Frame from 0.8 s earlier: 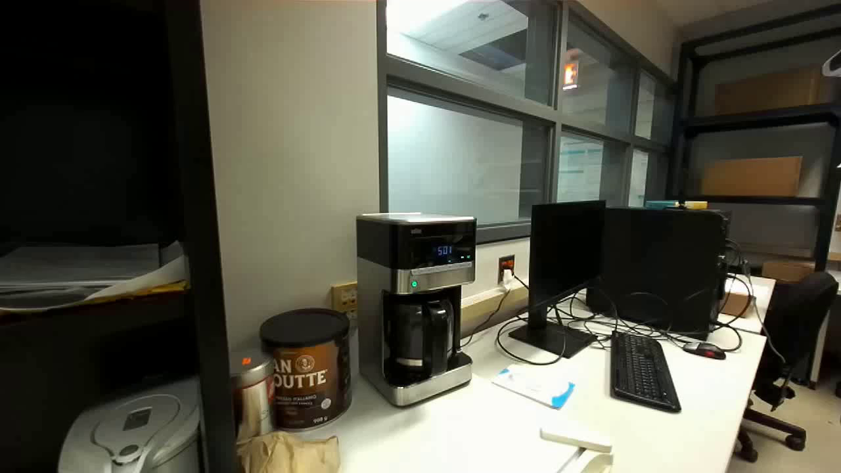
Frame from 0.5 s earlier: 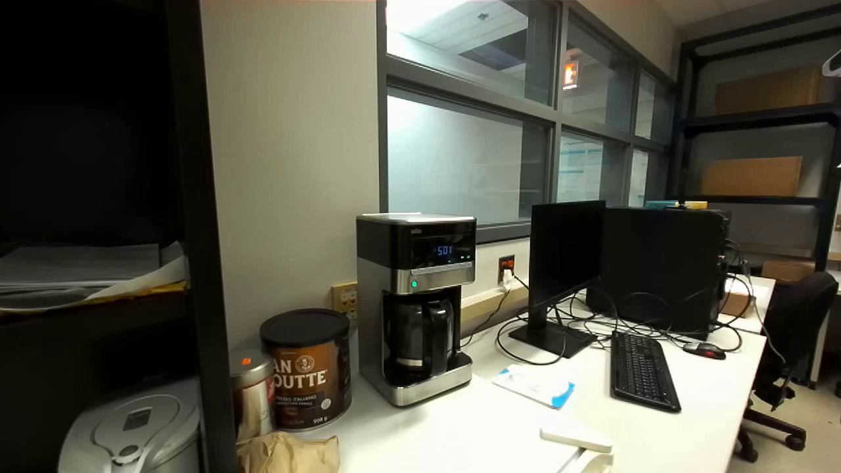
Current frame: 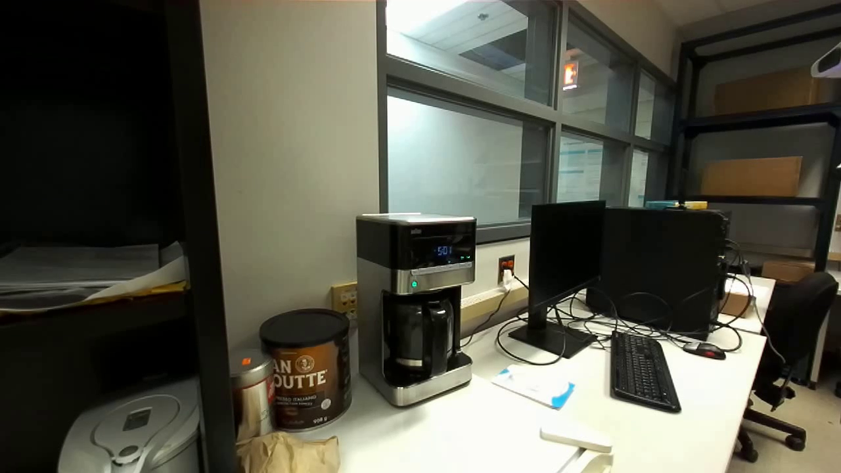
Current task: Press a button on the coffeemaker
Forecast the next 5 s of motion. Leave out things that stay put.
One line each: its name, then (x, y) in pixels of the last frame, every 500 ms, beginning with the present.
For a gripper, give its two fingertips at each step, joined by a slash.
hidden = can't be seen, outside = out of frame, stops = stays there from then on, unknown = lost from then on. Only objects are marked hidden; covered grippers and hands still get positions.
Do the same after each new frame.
gripper: outside (776, 207)/(787, 216) (673, 232)/(680, 250) (612, 258)/(614, 270) (570, 257)/(570, 257) (536, 247)/(536, 248) (510, 253)/(510, 253) (496, 262)/(496, 263) (486, 262)/(486, 262) (479, 266)/(478, 266) (475, 270)/(475, 270)

